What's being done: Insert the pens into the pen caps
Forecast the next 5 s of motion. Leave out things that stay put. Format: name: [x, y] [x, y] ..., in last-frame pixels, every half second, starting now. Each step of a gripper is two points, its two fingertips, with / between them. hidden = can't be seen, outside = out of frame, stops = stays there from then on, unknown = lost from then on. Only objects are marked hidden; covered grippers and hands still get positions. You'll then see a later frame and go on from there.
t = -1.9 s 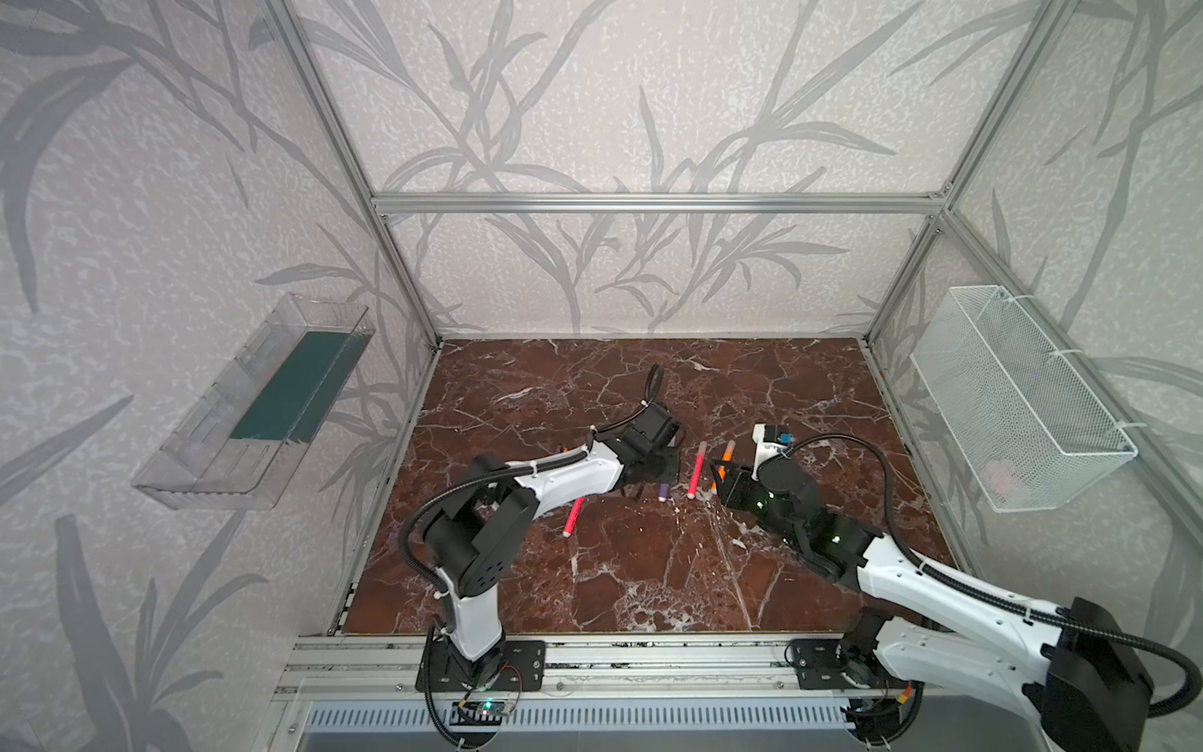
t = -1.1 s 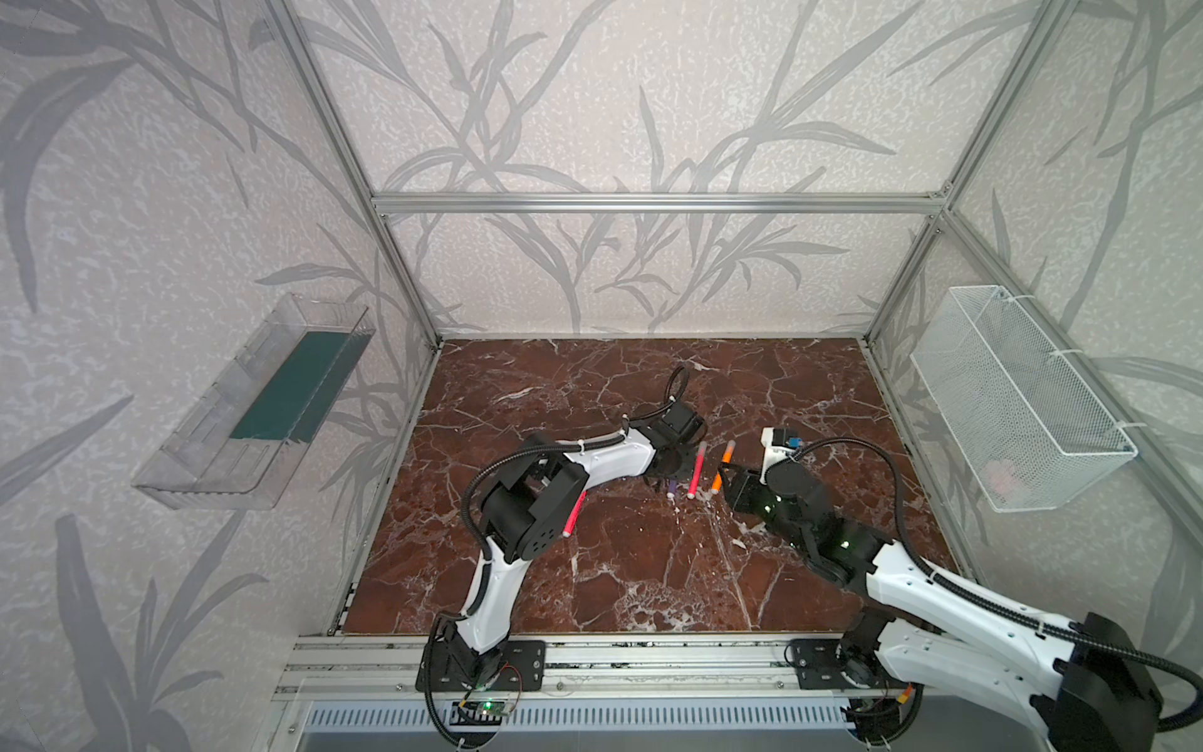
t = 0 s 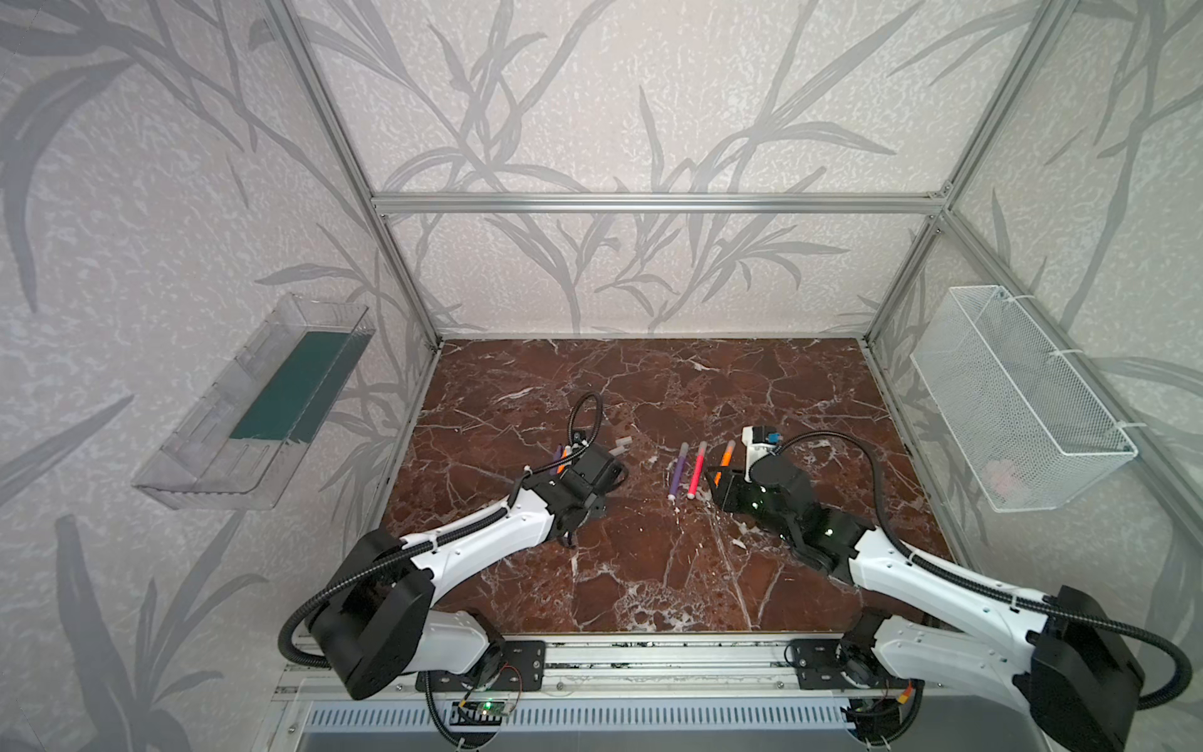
robot's left gripper: [569, 490]/[595, 490] [567, 505]/[586, 505] [585, 500]/[596, 500] [584, 505]/[598, 505] [591, 504]/[596, 504] [587, 504]/[598, 504] [586, 504]/[590, 504] [544, 493]/[549, 492] stops
robot's right gripper: [707, 469]/[721, 471] [703, 471]/[718, 473] [704, 472]/[718, 473] [703, 470]/[718, 472] [703, 470]/[717, 472] [696, 470]/[711, 471] [677, 464]/[693, 464] [602, 449]/[619, 441] [591, 473]/[606, 460] stops

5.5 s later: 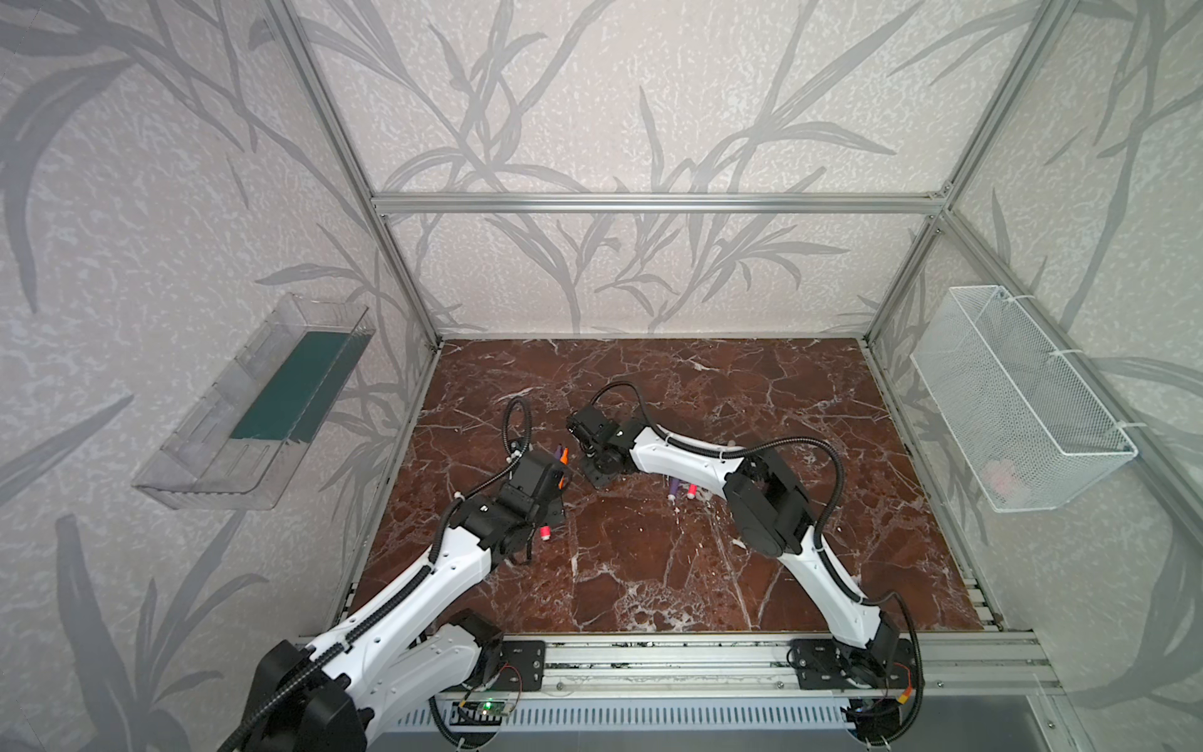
pink pen: [551, 509] [553, 509] [594, 509] [647, 522] [665, 520] [664, 511] [656, 501] [650, 496] stops
translucent pen cap: hidden hidden hidden [684, 457] [679, 458] [671, 459] [663, 458] [659, 454] stops
robot's left gripper: [540, 498]/[545, 497] [543, 499]/[547, 498] [596, 503]/[600, 503] [654, 518]/[658, 519] [669, 512]/[672, 513] [667, 505]/[671, 507] [656, 492]/[660, 493] [653, 489]/[657, 490] stops
robot's right gripper: [595, 468]/[601, 464] [597, 469]/[601, 466] [654, 442]/[659, 441] [690, 449]/[693, 450] [678, 447]/[682, 448] [673, 447]/[676, 448] [663, 455]/[666, 456] [657, 456]/[661, 457] [656, 447]/[660, 448] [652, 451]/[655, 452] [649, 454]/[652, 455]

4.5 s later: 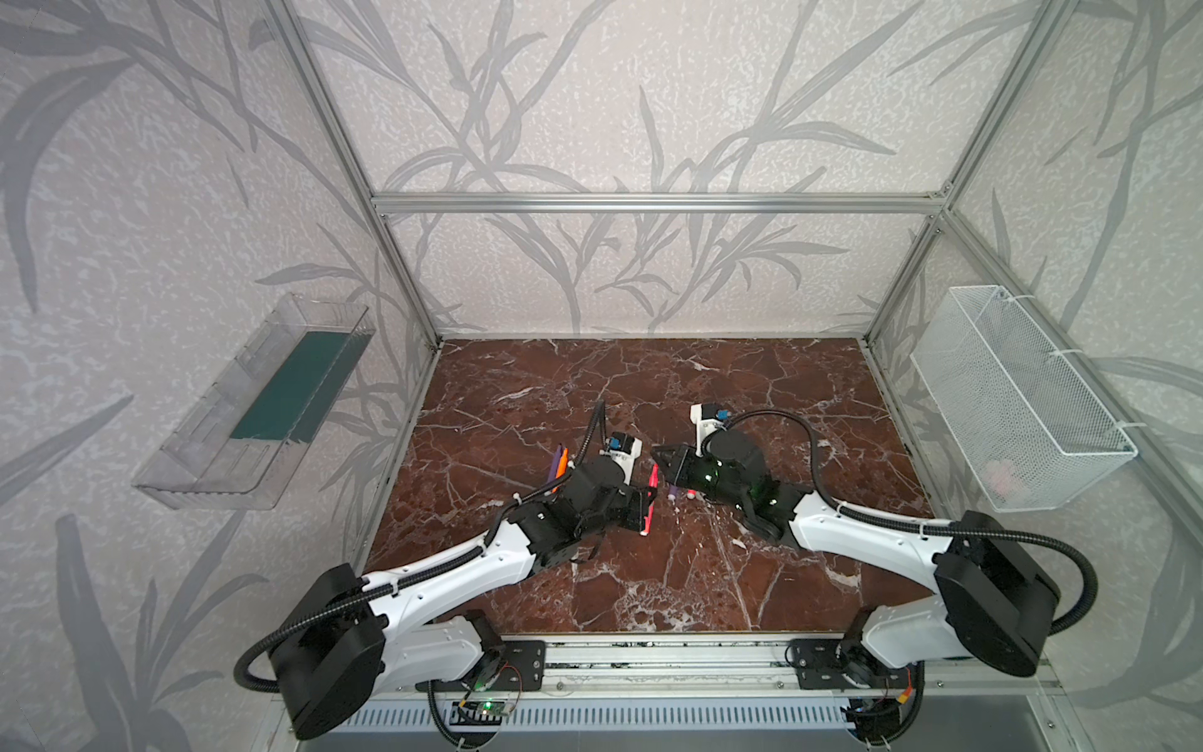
pink pen: [650, 498] [649, 494] [647, 494] [644, 491] [642, 491] [617, 472] [635, 478] [641, 483] [643, 487] stops
translucent pen cap: [656, 453] [653, 453] [651, 454] [648, 452] [647, 454] [615, 440] [637, 446] [643, 451] [646, 453] stops
robot's left gripper: [652, 490]/[656, 491] [650, 483]/[654, 483] [649, 481]/[652, 481] [647, 477]/[649, 477] [645, 477]/[647, 477] [617, 463]/[620, 463] [636, 468]/[639, 468] [645, 473]/[648, 473] stops
robot's right gripper: [652, 451]/[655, 452] [649, 454]/[652, 455] [651, 455]/[654, 456] [649, 452]/[651, 453] [647, 454]/[649, 455] [639, 467]/[639, 467] [643, 443]/[658, 445] [627, 436]/[637, 437] [629, 438]/[632, 438] [632, 446]/[635, 446] [639, 446]/[642, 446]

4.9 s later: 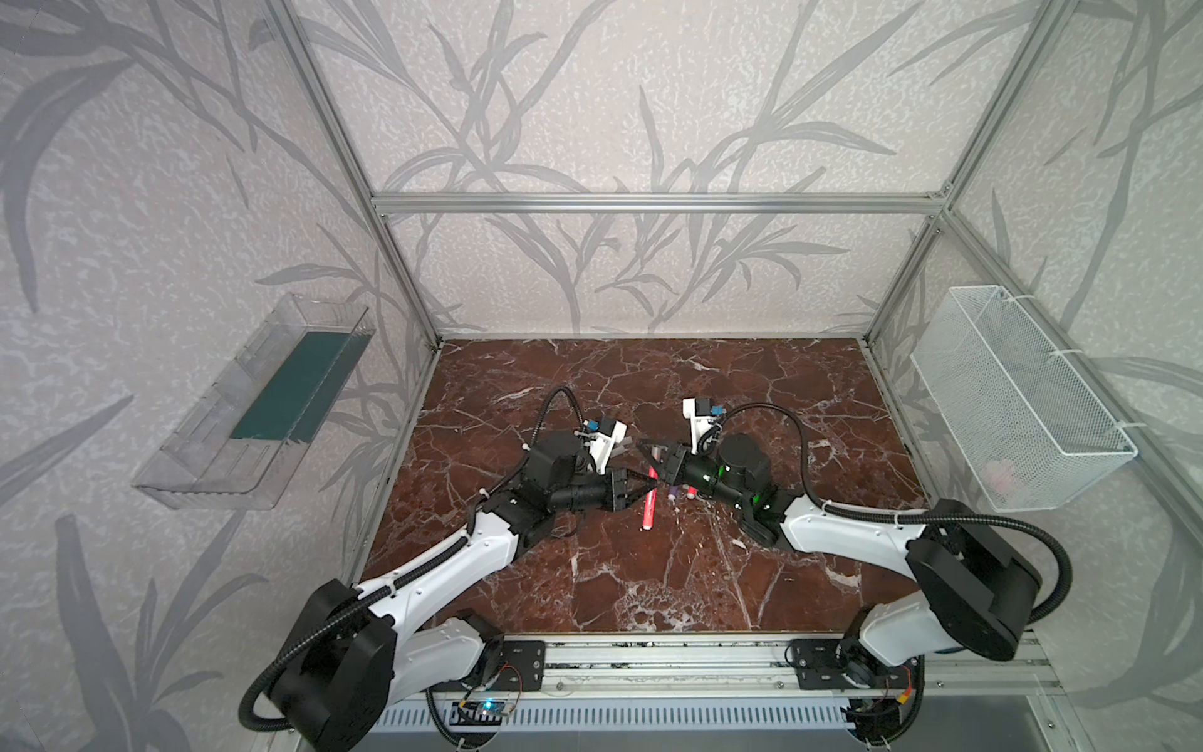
translucent pen cap: [656, 461] [635, 448] [639, 447] hidden [654, 464] stops
robot's left gripper: [649, 480]/[652, 480] [635, 467]/[638, 467] [640, 468]/[644, 468] [654, 483]/[658, 483] [634, 472]/[661, 472] [523, 469]/[553, 461] [503, 484]/[526, 475] [537, 486]/[555, 480] [558, 481]/[572, 477] [564, 476]/[576, 474] [564, 472]/[576, 470]
robot's right gripper: [638, 446]/[641, 445] [632, 453]/[645, 453] [669, 444]/[694, 447] [692, 448]/[720, 454] [697, 448]/[724, 454] [695, 449]/[724, 453] [678, 450]/[708, 452] [669, 453]/[699, 454] [659, 453]/[688, 454] stops

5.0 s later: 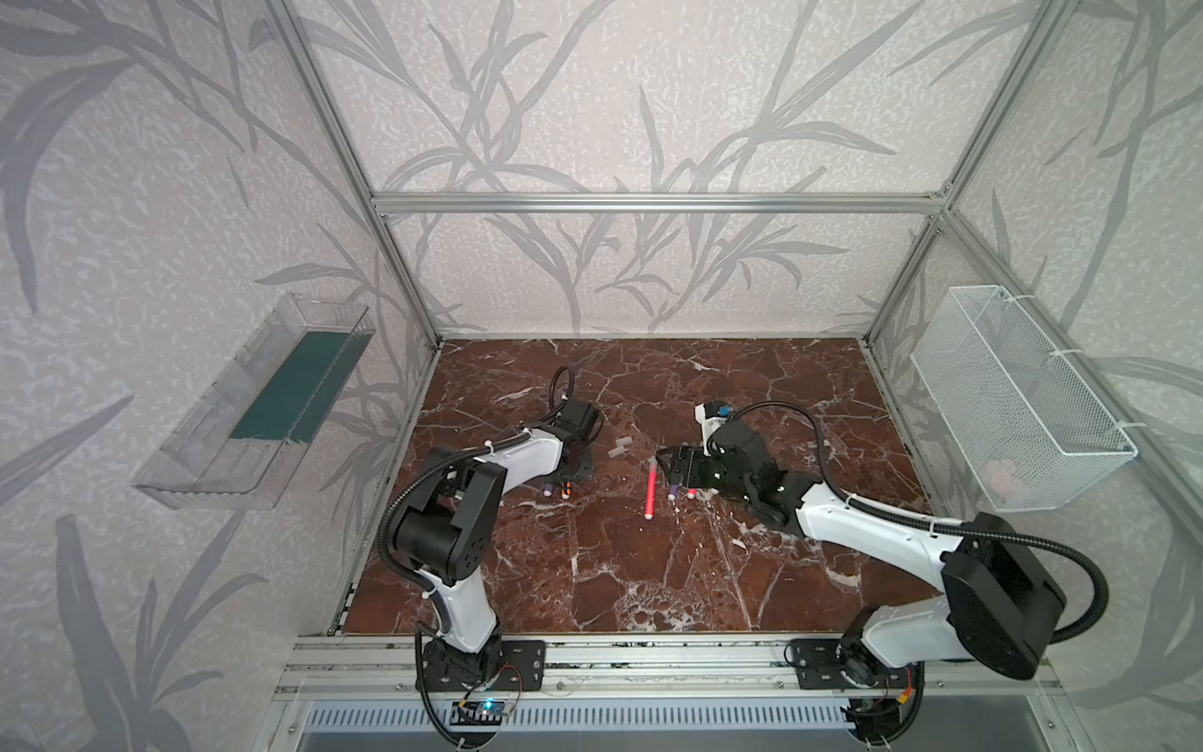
orange pen: [570, 474] [573, 474] [570, 461] [564, 468] [564, 468] [564, 468] [564, 468] [566, 468] [566, 468] [578, 471] [622, 487]
robot's left gripper: [564, 472]/[576, 470] [569, 470]/[573, 469] [567, 457]/[571, 456] [561, 464]/[566, 463] [562, 465]/[566, 464] [562, 466]/[567, 465] [562, 466]/[567, 465] [564, 466]/[568, 465] [565, 467]/[569, 466] [570, 468]/[575, 467] [627, 487]/[631, 488]
robot's right gripper: [658, 454]/[688, 455] [651, 452]/[681, 453] [608, 453]/[634, 450] [607, 448]/[632, 444] [617, 451]/[634, 447] [620, 450]/[637, 448] [618, 450]/[630, 448] [617, 446]/[628, 445] [619, 447]/[628, 446] [628, 452]/[633, 451] [667, 442]/[672, 443]

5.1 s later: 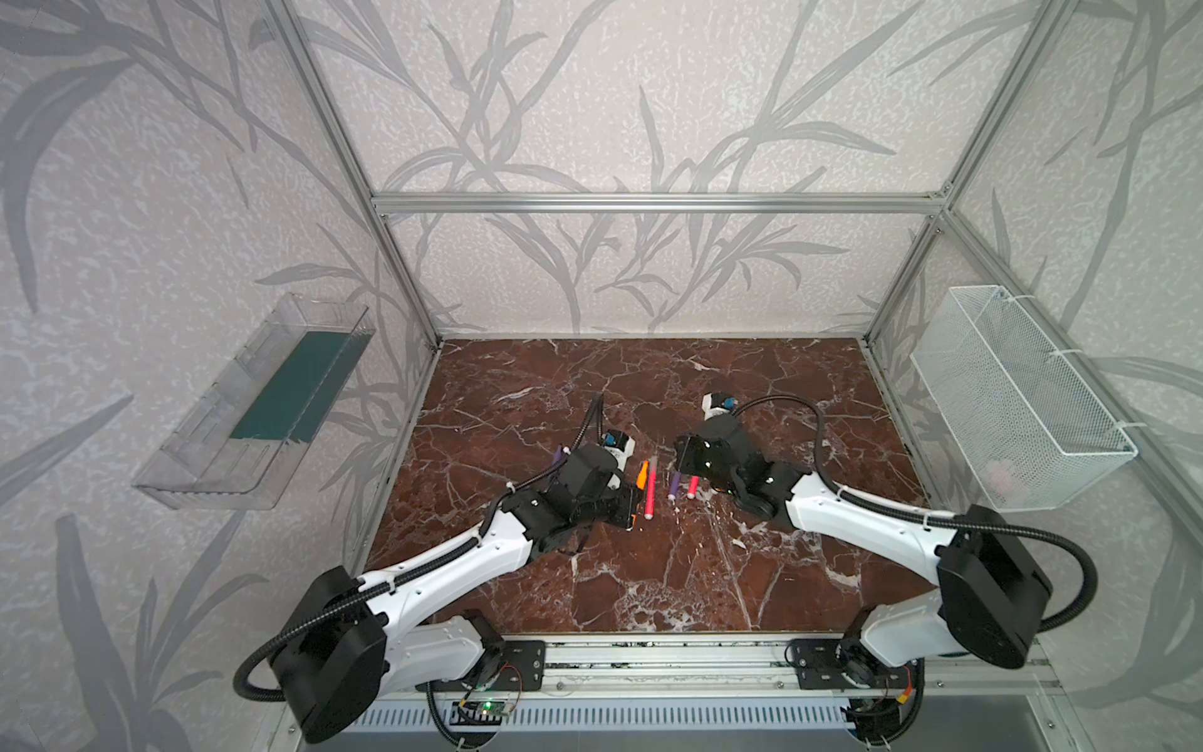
orange pen: [637, 493] [662, 502] [660, 497] [657, 490] [656, 489] [655, 486] [654, 482] [650, 475] [640, 464] [631, 453] [632, 453]
translucent pen cap: hidden [677, 440] [672, 442] [670, 443] [668, 442] [664, 442] [661, 441] [656, 437] [642, 428] [628, 419] [630, 419]
robot's left gripper: [639, 494]/[643, 495] [663, 502]/[667, 503] [662, 497]/[666, 499] [658, 487]/[662, 489] [658, 487]/[662, 488] [657, 484]/[661, 485] [654, 472]/[658, 473] [654, 469]/[657, 470] [653, 467]/[656, 467] [631, 451]/[634, 451] [634, 450]/[637, 450]
robot's right gripper: [675, 441]/[680, 442] [671, 431]/[675, 432] [669, 432]/[673, 433] [666, 436]/[669, 437] [663, 437]/[666, 438] [659, 441]/[663, 442] [657, 439]/[660, 440] [657, 437]/[660, 438] [656, 435]/[658, 436] [638, 456]/[638, 456] [652, 446]/[667, 444]

